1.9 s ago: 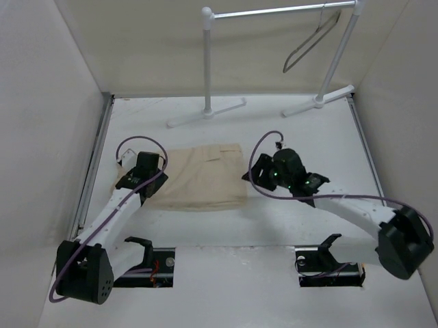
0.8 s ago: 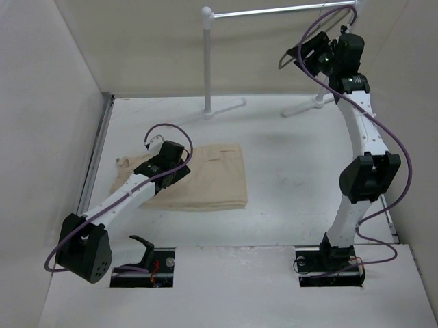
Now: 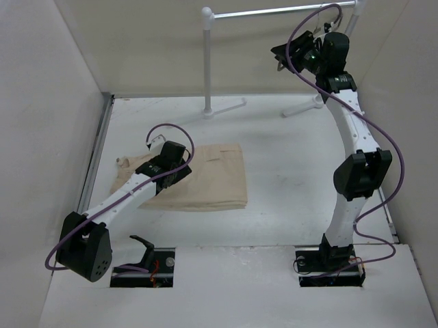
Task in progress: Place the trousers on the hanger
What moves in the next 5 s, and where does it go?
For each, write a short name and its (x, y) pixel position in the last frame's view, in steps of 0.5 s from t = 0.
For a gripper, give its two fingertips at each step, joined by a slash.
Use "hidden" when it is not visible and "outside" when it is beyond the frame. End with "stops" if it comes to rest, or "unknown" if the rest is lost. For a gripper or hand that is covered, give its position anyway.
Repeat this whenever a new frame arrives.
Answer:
grey metal hanger: (310, 40) (309, 39) (310, 45) (309, 57) (283, 100) (256, 134) (235, 153) (230, 157) (231, 159) (232, 160) (236, 162)
robot's left gripper: (177, 176)/(186, 170) (178, 175)/(187, 169) (180, 175)/(189, 169) (185, 150)/(193, 145) (215, 124)/(223, 120) (245, 140)/(254, 138) (249, 141)/(256, 140) (232, 141)/(240, 138) (232, 160)/(242, 155) (238, 168)/(241, 167) (236, 164)/(238, 162)
robot's right gripper: (274, 50)/(277, 56) (275, 51)/(277, 54) (278, 50)/(280, 52) (277, 77)/(279, 79) (260, 133)/(263, 133) (245, 165)/(248, 165) (245, 171)/(246, 170) (250, 170)/(250, 169) (246, 175)/(246, 175) (240, 191)/(246, 188) (252, 185)/(261, 184)

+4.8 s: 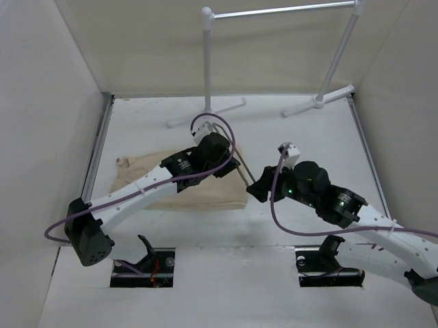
grey metal hanger: (234, 157) (239, 171) (243, 184) (245, 190) (243, 188) (244, 185) (246, 184) (245, 181) stops
robot's left gripper: (237, 165)/(239, 164) (231, 181)/(234, 179) (241, 185)/(243, 184) (242, 188)/(244, 187) (234, 200)/(241, 198) (239, 205)/(242, 205) (244, 198)/(246, 198) (245, 199)/(247, 198) (247, 198)/(249, 197) (242, 200)/(244, 199) (242, 199)/(244, 199)
robot's right gripper: (248, 187)/(259, 183) (252, 179)/(261, 183) (251, 185)/(260, 190) (248, 193)/(251, 195) (246, 188)/(247, 189) (248, 187)/(249, 188) (254, 177)/(255, 177) (242, 178)/(248, 180) (241, 176)/(246, 178) (241, 177)/(248, 180) (242, 185)/(248, 187)

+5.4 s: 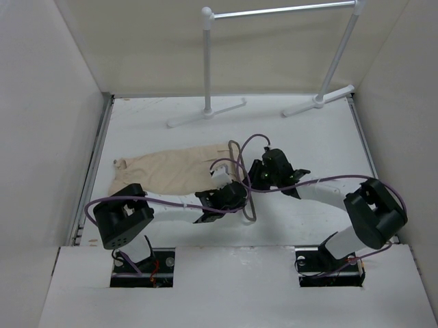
beige trousers: (179, 178) (178, 177) (187, 176) (190, 181) (191, 189) (191, 195) (197, 192) (202, 190) (205, 190) (203, 197) (202, 202)
grey metal hanger: (242, 181) (240, 179) (227, 177) (215, 180) (205, 183) (197, 186) (200, 185) (203, 183) (205, 183) (205, 186) (209, 189)
robot's left gripper: (243, 200)/(245, 199) (242, 198)/(244, 197) (228, 195)/(230, 194) (208, 197)/(210, 196) (201, 202)/(204, 201) (200, 205)/(202, 204) (202, 204)/(204, 204) (200, 202)/(202, 201) (206, 197)/(208, 196) (205, 192)/(207, 192) (203, 192)/(206, 192)
robot's right gripper: (241, 185)/(246, 187) (238, 188)/(239, 188) (250, 173)/(250, 173) (264, 185)/(264, 185) (268, 194)/(268, 195) (256, 171)/(267, 178) (229, 167)/(233, 170) (251, 164)/(251, 164) (259, 173)/(259, 173) (263, 162)/(272, 170) (206, 176)/(215, 180)

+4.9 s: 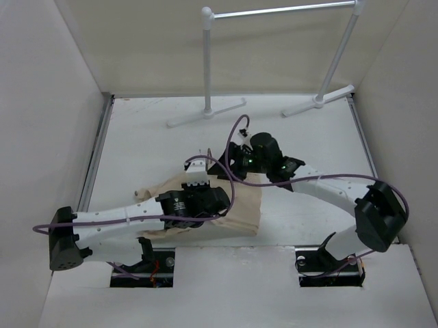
beige trousers: (203, 202) (201, 202) (200, 189) (204, 151) (228, 137) (270, 113) (257, 119) (266, 127) (273, 128) (282, 109) (273, 75)
grey metal hanger: (209, 189) (208, 189) (207, 171) (218, 137) (234, 119) (266, 83) (267, 95) (269, 100) (280, 100) (287, 85) (279, 51)
robot's left gripper: (204, 192)/(207, 191) (204, 193)/(207, 193) (203, 191)/(211, 190) (175, 174)/(186, 169) (174, 151)/(184, 144) (216, 110)/(227, 106) (252, 115)/(264, 118) (262, 117)/(265, 117) (272, 107)/(275, 108) (280, 89)/(282, 90) (269, 60)/(271, 61)
robot's right gripper: (209, 170)/(218, 175) (197, 181)/(204, 186) (199, 173)/(200, 174) (210, 140)/(211, 140) (228, 117)/(229, 118) (255, 86)/(256, 87) (257, 92)/(258, 94) (262, 95)/(263, 96) (277, 86)/(283, 97) (309, 100)/(314, 113) (299, 144)/(304, 156)

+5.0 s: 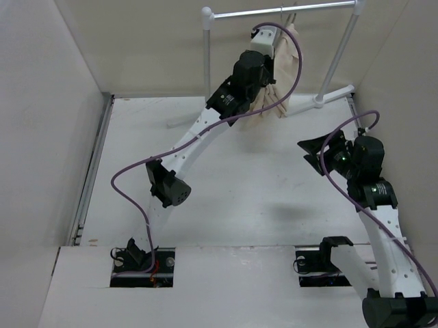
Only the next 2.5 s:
beige trousers: (274, 75) (266, 75) (261, 75) (267, 77) (253, 83) (261, 80)
grey metal hanger: (279, 51) (270, 50) (262, 49) (265, 51) (256, 59) (259, 59)
robot's left gripper: (270, 60)/(272, 61) (256, 55)/(259, 55) (255, 56)/(258, 57) (258, 67)/(263, 67) (240, 58)/(269, 58) (210, 63)/(241, 60)
robot's right gripper: (299, 142)/(305, 154) (296, 154)/(302, 165) (295, 155)/(300, 166) (294, 156)/(300, 168) (290, 158)/(297, 172) (289, 166)/(292, 172)

